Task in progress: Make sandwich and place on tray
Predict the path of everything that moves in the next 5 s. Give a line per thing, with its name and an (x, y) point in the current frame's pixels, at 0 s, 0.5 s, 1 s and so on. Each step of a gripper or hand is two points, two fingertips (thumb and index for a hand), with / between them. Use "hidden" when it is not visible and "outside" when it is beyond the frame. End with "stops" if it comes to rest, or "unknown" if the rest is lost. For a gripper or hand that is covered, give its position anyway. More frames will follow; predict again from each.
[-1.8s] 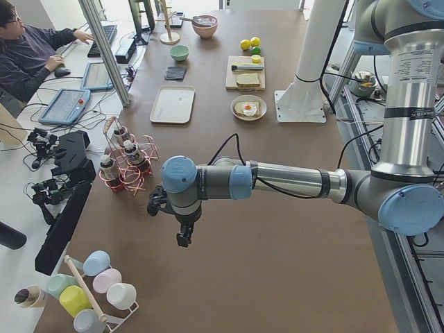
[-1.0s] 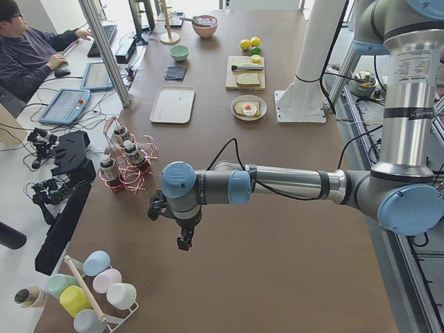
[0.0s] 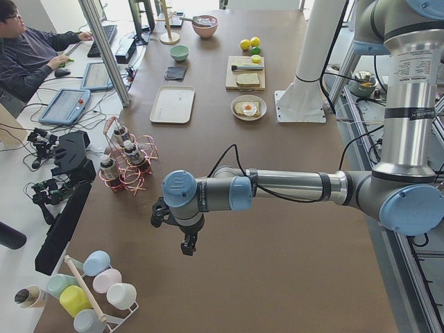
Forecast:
hand on the right: (87, 40)/(93, 37) (56, 30)/(57, 26) (32, 23)/(29, 17) (31, 24)/(27, 20) (31, 25)/(24, 22) (30, 26)/(23, 24) stops
robot's left gripper: (193, 249)/(200, 224) (195, 249)/(202, 223) (196, 249)/(202, 223) (186, 245)/(195, 219) (171, 230)/(182, 206) (161, 204)/(174, 183) (164, 193)/(176, 174) stops
robot's right gripper: (223, 12)/(221, 6) (218, 11)/(216, 5) (218, 9)/(217, 3) (220, 9)/(219, 3) (216, 10)/(213, 4) (208, 24)/(205, 19) (216, 57)/(216, 52) (237, 67)/(236, 61) (253, 72)/(251, 67) (256, 74)/(254, 69) (256, 78)/(255, 74)

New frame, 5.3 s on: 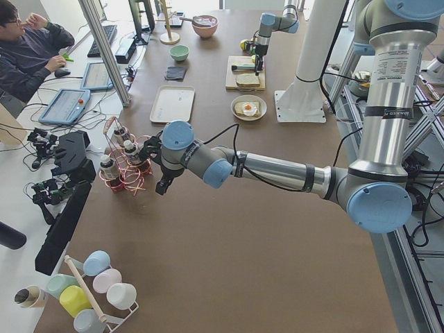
plain bread slice: (248, 80) (247, 80) (247, 80) (246, 79) (243, 78) (241, 77) (243, 85) (245, 93) (248, 101) stops
robot's right gripper: (256, 78)/(255, 74) (256, 79)/(255, 75) (256, 80)/(255, 76) (255, 78)/(254, 77) (251, 75)/(251, 74) (248, 71)/(248, 70) (248, 75)/(247, 75) (253, 88)/(253, 88) (256, 94)/(256, 94) stops

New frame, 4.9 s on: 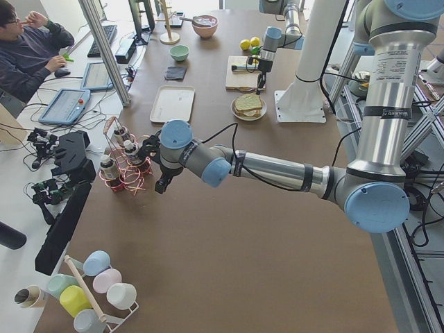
robot's left gripper: (163, 190)/(176, 171) (163, 189)/(176, 171) (163, 190)/(176, 171) (164, 192)/(176, 172) (165, 195)/(177, 175) (166, 208)/(176, 187) (166, 233)/(176, 210) (160, 226)/(173, 205) (173, 184)/(181, 165) (196, 157)/(200, 139) (218, 132)/(220, 116)
robot's right gripper: (257, 97)/(257, 97) (254, 97)/(253, 94) (239, 88)/(238, 83) (216, 65)/(215, 58) (204, 36)/(202, 27) (211, 17)/(208, 10) (222, 9)/(220, 2) (217, 9)/(214, 2) (217, 11)/(214, 5) stops

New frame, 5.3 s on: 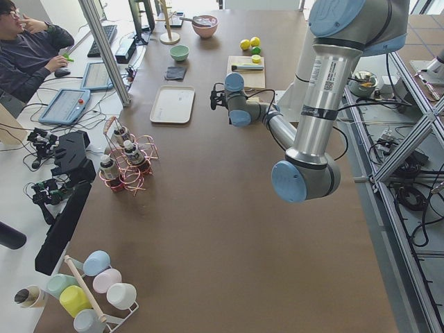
plain bread slice: (248, 104) hidden hidden hidden (250, 103) (242, 102) (227, 100) (204, 99) hidden hidden hidden
round white plate: (248, 108) (248, 108) (248, 108) (249, 107) (250, 107) (243, 106) (227, 105) (202, 103) (191, 102) (180, 102) (171, 101)
hand on the right: (24, 28)/(17, 22) (24, 28)/(17, 22) (24, 28)/(17, 22) (24, 28)/(17, 22) (24, 28)/(17, 22) (24, 28)/(17, 22) (24, 28)/(17, 22) (24, 27)/(18, 21) (29, 23)/(23, 17) (34, 20)/(29, 13) (37, 16)/(33, 9)
robot's left gripper: (231, 123)/(232, 108) (244, 119)/(244, 109) (247, 121)/(247, 115) (248, 123)/(248, 119) (249, 122)/(249, 120) (245, 121)/(245, 121) (225, 118)/(225, 117) (197, 117)/(197, 117) (175, 114)/(175, 114) (169, 113)/(169, 112) (169, 114)/(170, 110)

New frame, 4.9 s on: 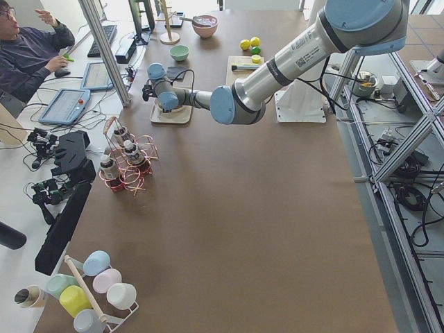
hand on the right: (38, 17)/(34, 10) (33, 15)/(29, 9) (27, 13)/(24, 7) (22, 11)/(20, 6) (31, 10)/(27, 5) (28, 12)/(23, 7) (20, 13)/(16, 9) (25, 9)/(22, 4) (25, 10)/(22, 5) (20, 15)/(17, 9) (18, 21)/(14, 15)
robot's left gripper: (170, 113)/(170, 111) (169, 117)/(170, 106) (175, 119)/(178, 104) (184, 133)/(187, 117) (175, 175)/(183, 157) (178, 223)/(189, 201) (192, 252)/(201, 226) (195, 258)/(202, 232) stops

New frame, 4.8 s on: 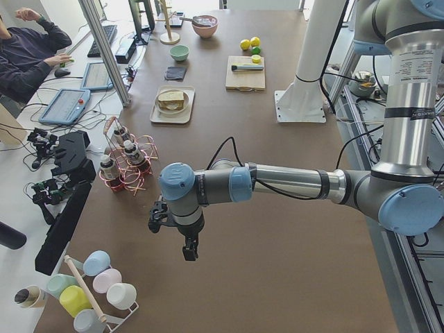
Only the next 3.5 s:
metal rod with green handle: (84, 38) (73, 31) (62, 25) (37, 29) (19, 31) (13, 30) (25, 32) (39, 34)
hand on the left: (65, 54)/(71, 57) (58, 50)/(64, 55) (51, 45)/(57, 53) (38, 55)/(46, 63) (29, 59)/(38, 68) (24, 55)/(35, 65) (25, 62)/(32, 72) (25, 70)/(29, 79)
hand on the right: (18, 17)/(15, 12) (19, 25)/(14, 19) (19, 32)/(14, 27) (23, 37)/(20, 31) (26, 41)/(24, 34) (26, 42)/(24, 37) (51, 45)/(55, 37) (77, 47)/(88, 38)

